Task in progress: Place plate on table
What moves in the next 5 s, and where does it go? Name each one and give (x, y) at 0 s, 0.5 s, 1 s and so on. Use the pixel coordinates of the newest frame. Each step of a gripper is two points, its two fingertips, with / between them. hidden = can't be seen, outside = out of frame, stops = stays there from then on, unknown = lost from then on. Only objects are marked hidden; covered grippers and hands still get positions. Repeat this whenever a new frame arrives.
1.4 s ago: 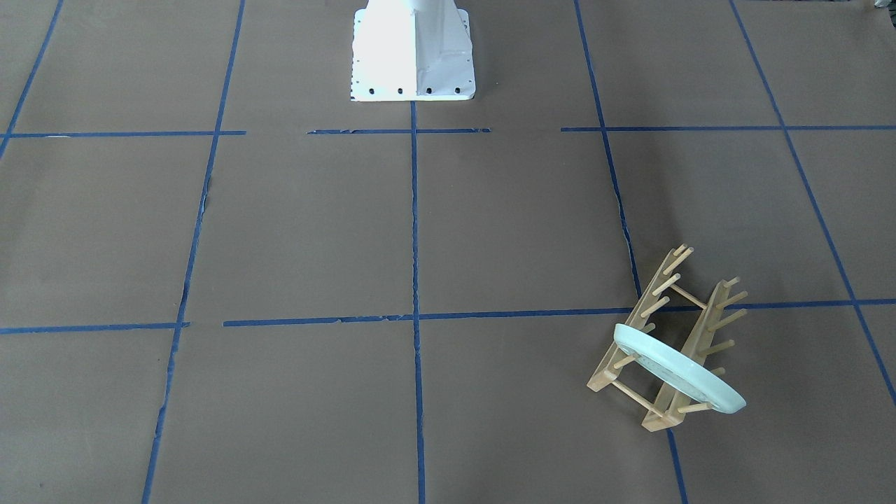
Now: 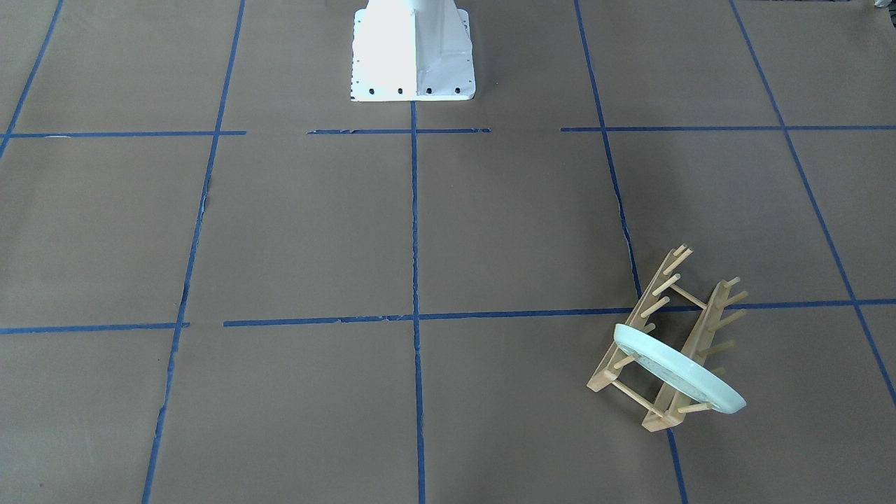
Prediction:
robot's left gripper: outside outside (869, 287)/(843, 279) (777, 298)/(774, 293) (719, 317)/(721, 315) (693, 336)/(689, 337) (683, 350)/(677, 352) (678, 356)/(674, 358) stops

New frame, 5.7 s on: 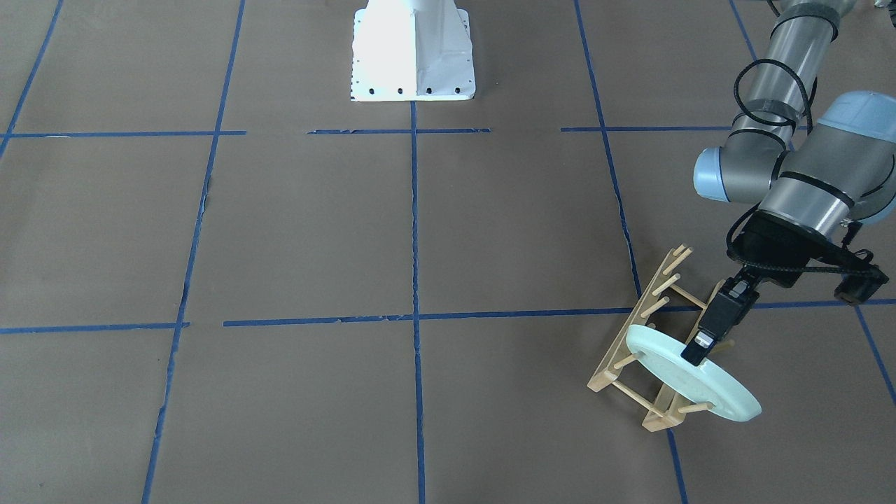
light green plate: (693, 372) (701, 372) (698, 365) (694, 356) (707, 353) (729, 339) (752, 313) (717, 273) (667, 237) (589, 220) (540, 212)
robot's left gripper: (688, 361)/(688, 361) (698, 360)/(698, 360) (699, 353)/(699, 353) (706, 343)/(707, 343) (723, 340)/(724, 340) (765, 331)/(766, 331) (784, 302)/(785, 302) (752, 252)/(752, 252) (630, 205)/(629, 205) (522, 199)/(521, 199) (486, 196)/(484, 195)

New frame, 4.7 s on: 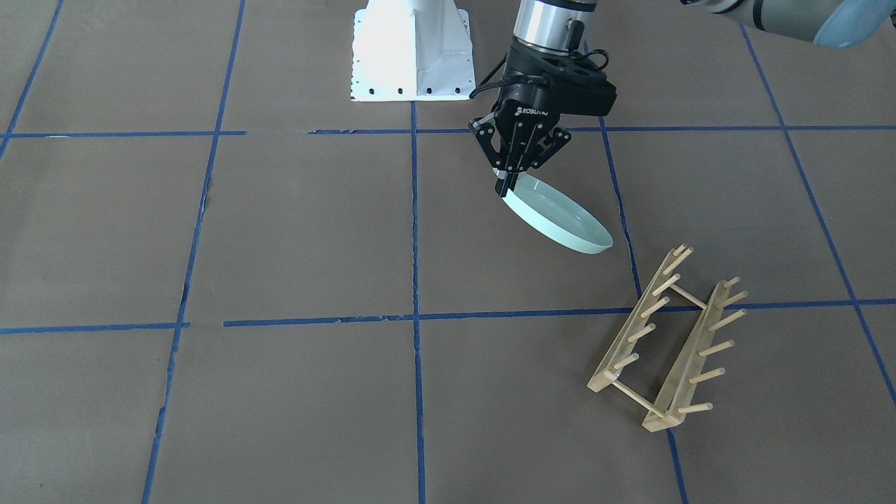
light green plate: (556, 213) (528, 212) (525, 210) (523, 212) (520, 215) stops
robot's left gripper: (502, 195)/(500, 195) (478, 197)/(477, 197) (479, 195)/(477, 195) (481, 197)/(480, 197) (491, 198)/(467, 194) (495, 184)/(448, 175) (539, 199)/(481, 189) (671, 233)/(599, 218) (860, 241)/(778, 225) outside outside

